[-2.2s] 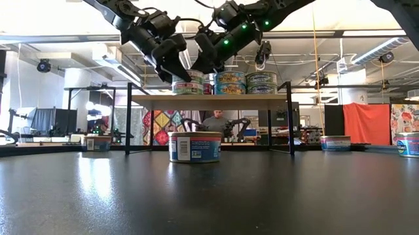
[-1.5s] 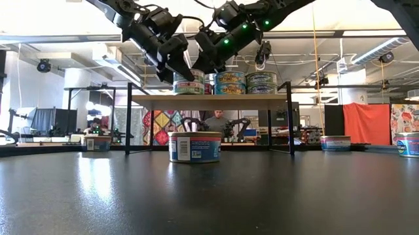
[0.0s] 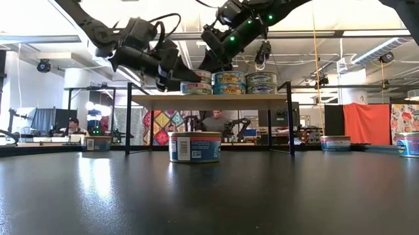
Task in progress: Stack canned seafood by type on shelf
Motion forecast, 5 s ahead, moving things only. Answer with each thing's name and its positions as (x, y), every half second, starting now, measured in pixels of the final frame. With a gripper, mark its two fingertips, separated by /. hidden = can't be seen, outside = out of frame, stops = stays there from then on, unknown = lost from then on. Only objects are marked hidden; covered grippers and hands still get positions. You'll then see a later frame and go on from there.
blue and pink salmon can: (194, 147) (194, 147) (194, 147) (194, 147) (194, 147) (194, 147) (194, 147) (194, 147) (194, 147) (194, 147) (120, 148)
left gripper: (200, 80)/(187, 89) (193, 81)/(182, 89) (185, 82)/(177, 90) (182, 80)/(174, 87) (183, 77)/(176, 85) (183, 76)/(179, 84) (167, 46)/(164, 51) (145, 33)/(143, 34) (108, 61)/(106, 62) (64, 108)/(64, 109) (49, 111)/(57, 118)
right gripper: (195, 72)/(197, 74) (195, 72)/(197, 74) (194, 72)/(196, 74) (193, 74)/(195, 75) (196, 66)/(198, 68) (203, 51)/(206, 53) (218, 59)/(220, 61) (243, 95)/(246, 95) (238, 110)/(241, 112) (202, 103)/(205, 106) (191, 114)/(194, 117)

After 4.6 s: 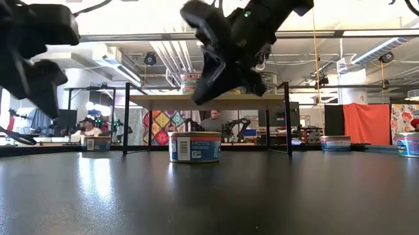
blue and pink salmon can: (194, 147) (102, 149) (9, 150) (0, 149) (0, 149) (9, 151) (67, 149) (113, 148) stops
left gripper: (56, 117)/(55, 118) (47, 110)/(58, 118) (39, 102)/(60, 118) outside outside outside outside (88, 121)/(91, 124) (56, 123)/(80, 127) (27, 133)/(55, 138) (12, 140)/(41, 143)
right gripper: (194, 101)/(198, 104) (190, 117)/(193, 120) (185, 133)/(189, 135) (192, 150)/(197, 153) (194, 152)/(199, 155) (191, 147)/(196, 151) (180, 134)/(186, 138) (172, 123)/(177, 129) (171, 123)/(177, 129) (171, 124)/(177, 129) (175, 123)/(180, 127)

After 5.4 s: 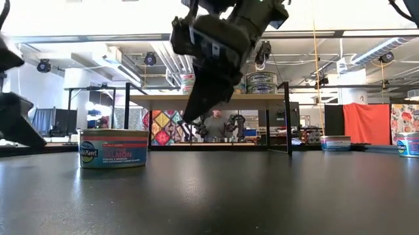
blue and pink salmon can: (113, 148) (113, 148) (92, 149) (87, 137) (116, 106) (144, 76) (156, 68) (157, 76) (158, 83) stops
left gripper: (0, 142)/(46, 145) (33, 161)/(65, 156) (54, 166)/(80, 158) (79, 153)/(97, 145) (114, 117)/(119, 117) (149, 82)/(141, 88) (163, 71)/(149, 79) (164, 78)/(148, 83) (164, 85)/(147, 87) (162, 85)/(145, 88) (153, 80)/(140, 84)
right gripper: (183, 119)/(187, 123) (166, 146)/(171, 149) (131, 152)/(137, 156) (115, 133)/(121, 137) (137, 84)/(142, 87) (158, 35)/(162, 37) (165, 28)/(168, 30) (161, 50)/(164, 52) (157, 71)/(160, 73) (152, 73)/(154, 75) (151, 76)/(154, 77)

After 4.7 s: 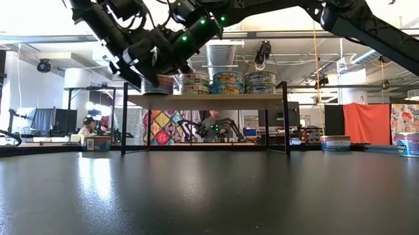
left gripper: (158, 86)/(143, 89) (149, 77)/(137, 80) (145, 46)/(137, 56) (147, 56)/(139, 63) (149, 62)/(140, 67) (151, 55)/(140, 61) (146, 52)/(136, 59) (146, 54)/(137, 60) (146, 51)/(137, 59) (150, 56)/(142, 61) (153, 65)/(148, 67)
right gripper: (151, 75)/(153, 77) (152, 76)/(155, 78) (152, 58)/(155, 60) (181, 67)/(184, 68) (195, 72)/(197, 73) (201, 76)/(203, 77) (200, 81)/(202, 82) (196, 77)/(198, 78) (190, 72)/(193, 74) (189, 65)/(191, 66) (194, 40)/(197, 43)

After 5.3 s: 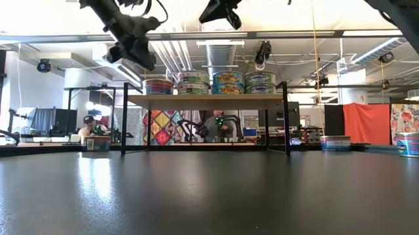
blue and pink salmon can: (158, 87) (158, 87) (156, 89) (161, 91) (165, 92) stops
left gripper: (153, 69)/(151, 70) (160, 79)/(158, 80) (158, 83)/(156, 84) (163, 85)/(160, 86) (167, 87)/(165, 88) (167, 83)/(165, 84) (165, 78)/(163, 79) (145, 42)/(143, 43) (126, 7)/(123, 8) outside outside
right gripper: (199, 20)/(202, 23) (200, 20)/(202, 23) (200, 20)/(203, 22) (202, 19)/(204, 22) (203, 18)/(206, 21) (210, 24)/(213, 27) (218, 32)/(222, 34) (234, 26)/(238, 28) (278, 25)/(281, 26) (380, 71)/(384, 71) (415, 113)/(416, 113)

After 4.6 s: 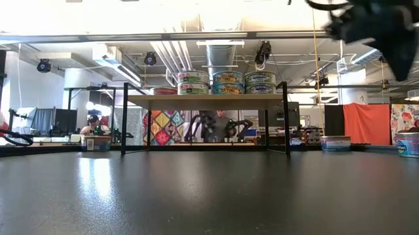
blue and pink salmon can: (412, 145) (412, 145) (412, 145) (412, 145) (372, 146) (370, 146) (369, 146) (270, 147) (193, 147) (185, 147) (185, 147)
left gripper: outside outside outside outside outside outside (94, 5)/(83, 10) (111, 16)/(83, 25) (97, 56)/(84, 58) (98, 94)/(93, 94) (72, 108)/(67, 108)
right gripper: (398, 80)/(402, 80) (418, 121)/(418, 121) (418, 144)/(418, 144) (418, 144)/(418, 145) (340, 125)/(343, 125) (367, 117)/(371, 117) (398, 122)/(402, 122) (350, 134)/(355, 136) (282, 131)/(287, 134) (237, 116)/(241, 119) (193, 107)/(198, 109)

